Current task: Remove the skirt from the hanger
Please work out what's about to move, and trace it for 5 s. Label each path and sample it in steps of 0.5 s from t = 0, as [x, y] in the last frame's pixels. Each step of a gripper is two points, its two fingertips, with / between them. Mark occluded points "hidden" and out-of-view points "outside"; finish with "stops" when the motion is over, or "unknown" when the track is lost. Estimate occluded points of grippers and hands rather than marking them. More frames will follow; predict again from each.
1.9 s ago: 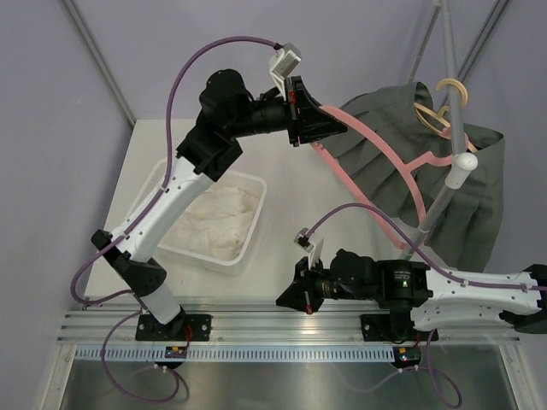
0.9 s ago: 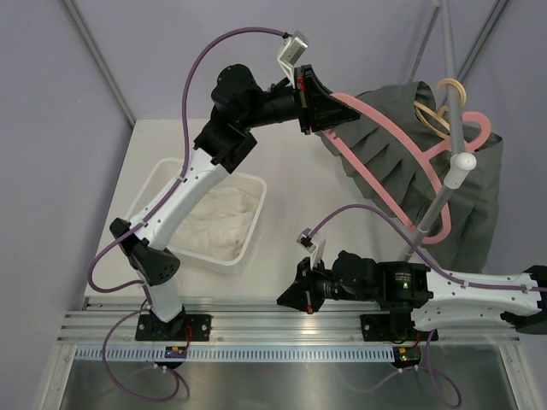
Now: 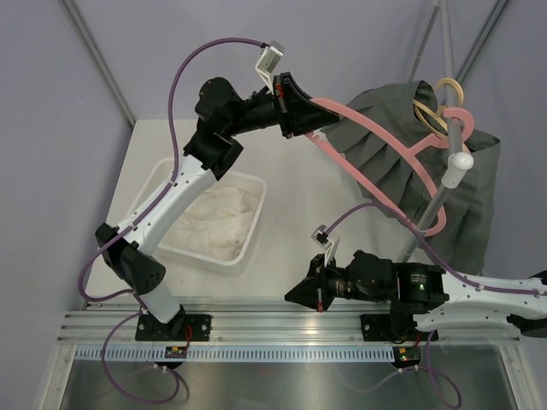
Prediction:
pink plastic hanger: [393, 158] [410, 164] [445, 168] [425, 168] [428, 168] stops
beige plastic hanger: [434, 124] [438, 124] [446, 122] [445, 120] [442, 119] [441, 118] [443, 119] [448, 119] [450, 114] [457, 108] [469, 110]
gray pleated skirt: [419, 172] [431, 172] [413, 165] [401, 166] [395, 169] [392, 170] [394, 169] [405, 164] [413, 160] [421, 157] [436, 158]
robot's left gripper: [338, 114]/[339, 115] [330, 126]/[334, 141] [308, 127]/[322, 151] [327, 89]/[340, 115] [358, 106]/[368, 128] [366, 105]/[380, 123] [380, 125]/[396, 148] [384, 131]/[398, 151] [390, 143]/[393, 148] [397, 133]/[400, 138] [407, 140]/[410, 144]
robot's right gripper: [286, 296]/[286, 296] [288, 295]/[288, 295] [298, 291]/[302, 288] [295, 295]/[299, 292] [298, 297]/[301, 295] [292, 298]/[295, 296] [293, 299]/[296, 297] [296, 299]/[298, 297] [297, 299]/[298, 298] [296, 299]/[297, 299] [292, 299]/[292, 299]

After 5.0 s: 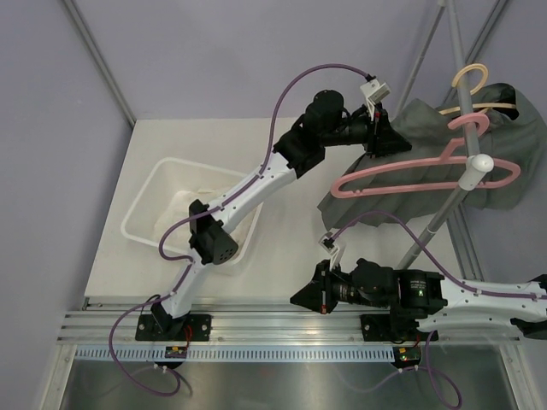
beige plastic hanger: [470, 111] [477, 113] [475, 122] [462, 134] [392, 137] [306, 101] [257, 137] [246, 174] [248, 185] [250, 191] [250, 195]
gray pleated skirt: [437, 158] [442, 159] [438, 170] [425, 187] [366, 190] [281, 143] [245, 184] [230, 215] [233, 228] [236, 234] [238, 235]
robot's left gripper: [408, 140]/[411, 144] [415, 142]/[417, 147] [422, 153]/[424, 158] [405, 154]/[407, 158] [351, 158]/[354, 160] [276, 133]/[280, 135] [224, 178]/[229, 182] [208, 217]/[212, 222] [209, 236]/[213, 241] [209, 240]/[212, 246] [206, 242]/[209, 248]
robot's right gripper: [292, 299]/[292, 299] [291, 299]/[291, 299] [289, 300]/[289, 300] [287, 299]/[287, 299] [278, 302]/[278, 302] [250, 295]/[251, 295] [228, 248]/[231, 245] [241, 197]/[250, 190] [238, 189]/[250, 183] [248, 191]/[262, 184] [260, 192]/[277, 184]

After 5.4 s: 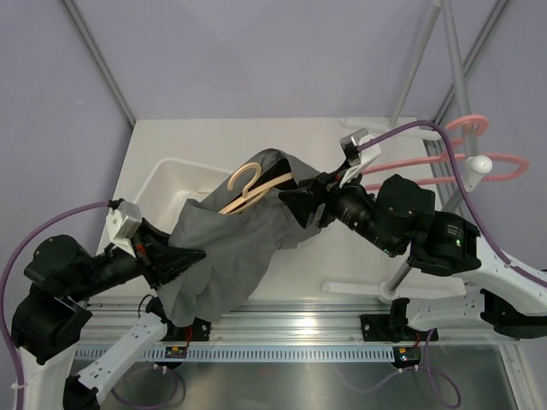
pink plastic hanger: [440, 164] [440, 165] [439, 165] [438, 166] [443, 169] [440, 169] [445, 169] [441, 170] [445, 169] [445, 175] [453, 177]
beige plastic hanger: [250, 198] [248, 196] [248, 196] [251, 201] [253, 209] [257, 215] [260, 218] [263, 217] [272, 213] [293, 205] [309, 203]
gray pleated skirt: [239, 236] [234, 237] [230, 240] [229, 243] [231, 247] [240, 252] [249, 250] [250, 249] [251, 246] [269, 244] [289, 243]
robot's left gripper: [203, 245]/[206, 252] [204, 249]/[206, 256] [204, 247]/[206, 253] [204, 248]/[207, 254] [205, 250]/[207, 257] [205, 237]/[212, 261] [213, 234]/[218, 255] [218, 231]/[218, 232] [173, 226]/[174, 227] [181, 234]/[182, 235] [199, 235]/[199, 236]
robot's right gripper: [281, 192]/[300, 182] [259, 203]/[276, 189] [231, 209]/[249, 193] [246, 202]/[264, 187] [235, 198]/[247, 188] [232, 200]/[235, 198] [230, 204]/[233, 202] [233, 204]/[236, 202] [256, 199]/[259, 197] [293, 181]/[296, 180] [312, 180]/[315, 179]

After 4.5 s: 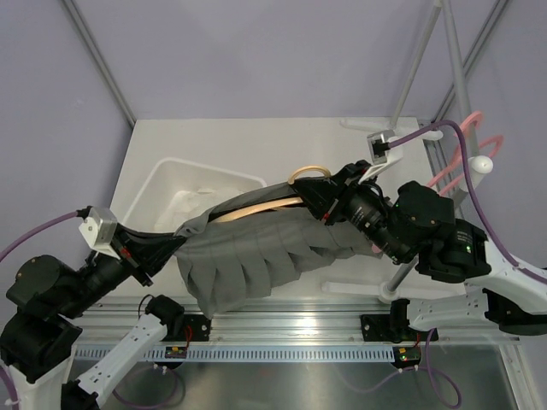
pink plastic hanger: [444, 175] [454, 177] [452, 177] [455, 180] [454, 181] [455, 181] [454, 181] [449, 183] [450, 182] [463, 176] [464, 174]
beige plastic hanger: [295, 204] [310, 203] [309, 205] [313, 201] [318, 201] [321, 199] [319, 195] [310, 179] [309, 180] [313, 196] [307, 210]
gray pleated skirt: [270, 243] [291, 243] [295, 239] [298, 236] [299, 239] [304, 239] [303, 245] [306, 238] [304, 237] [339, 251] [343, 258]
robot's left gripper: [183, 235]/[183, 235] [201, 235]/[202, 236] [207, 232]/[219, 262] [214, 234]/[229, 265] [226, 237]/[235, 268] [233, 241]/[233, 242] [237, 253]/[237, 254] [233, 255]/[233, 255] [233, 252]/[233, 253] [207, 231]/[217, 256] [191, 224]/[206, 251]
robot's right gripper: [296, 180]/[299, 179] [314, 180]/[317, 179] [312, 175]/[315, 174] [320, 171]/[323, 170] [331, 168]/[334, 167] [335, 168]/[337, 168] [336, 164]/[338, 163] [326, 143]/[329, 142] [322, 139]/[325, 138] [312, 164]/[315, 163] [302, 176]/[305, 174]

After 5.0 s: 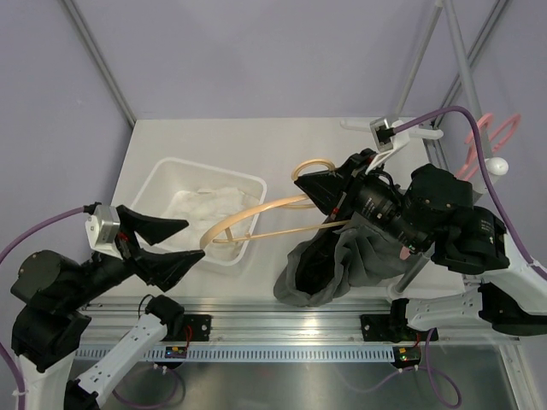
pink plastic hanger: [464, 174] [453, 178] [446, 176] [448, 166] [450, 162] [450, 167] [446, 172] [446, 173] [449, 175] [451, 171] [440, 167]
beige plastic hanger: [306, 211] [299, 214] [289, 214] [282, 203] [289, 186] [318, 157] [371, 138] [418, 140] [461, 147] [482, 147] [469, 128]
robot's left gripper: [189, 222]/[204, 250] [214, 232]/[223, 260] [216, 238]/[221, 259] [215, 239]/[218, 248] [213, 225]/[217, 232] [249, 188]/[253, 194] [307, 154]/[310, 159] [354, 153]/[357, 158] [390, 152]/[393, 156] [400, 151]/[403, 155] [391, 135]/[394, 140]
robot's right gripper: [300, 177]/[303, 176] [294, 178]/[297, 177] [279, 186]/[282, 184] [268, 192]/[287, 180] [283, 221]/[302, 204] [278, 286]/[278, 286] [283, 305]/[283, 305] [292, 303]/[292, 303] stops

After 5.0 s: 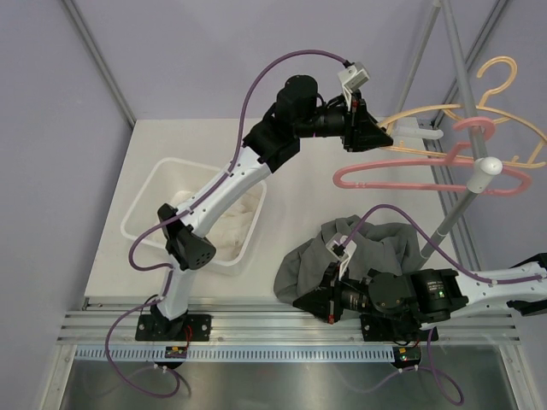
pink plastic hanger: [439, 167] [451, 173] [437, 168] [449, 170] [442, 173] [444, 173] [446, 173] [444, 173] [444, 172] [452, 174] [450, 174]
beige plastic hanger: [468, 126] [445, 133] [433, 134] [441, 137] [437, 142] [434, 135] [441, 132] stops
gray pleated skirt: [344, 266] [344, 266] [344, 266] [344, 266] [344, 266] [345, 266] [338, 252] [303, 174] [266, 132] [214, 156] [173, 166]
robot's left gripper: [390, 135]/[392, 140] [372, 147]/[376, 152] [345, 143]/[361, 164] [271, 130]/[296, 142] [285, 215]/[310, 226] [301, 255]/[326, 270] [313, 254]/[314, 254] [292, 155]/[292, 155] [211, 103]/[212, 103] [168, 120]/[169, 120] [105, 135]/[106, 135]
robot's right gripper: [294, 302]/[294, 302] [297, 299]/[297, 299] [300, 296]/[300, 296] [307, 292]/[307, 292] [307, 291]/[307, 291] [308, 294]/[308, 294] [308, 295]/[308, 295] [309, 296]/[309, 296] [306, 297]/[306, 297] [301, 299]/[301, 299] [301, 299]/[301, 299]

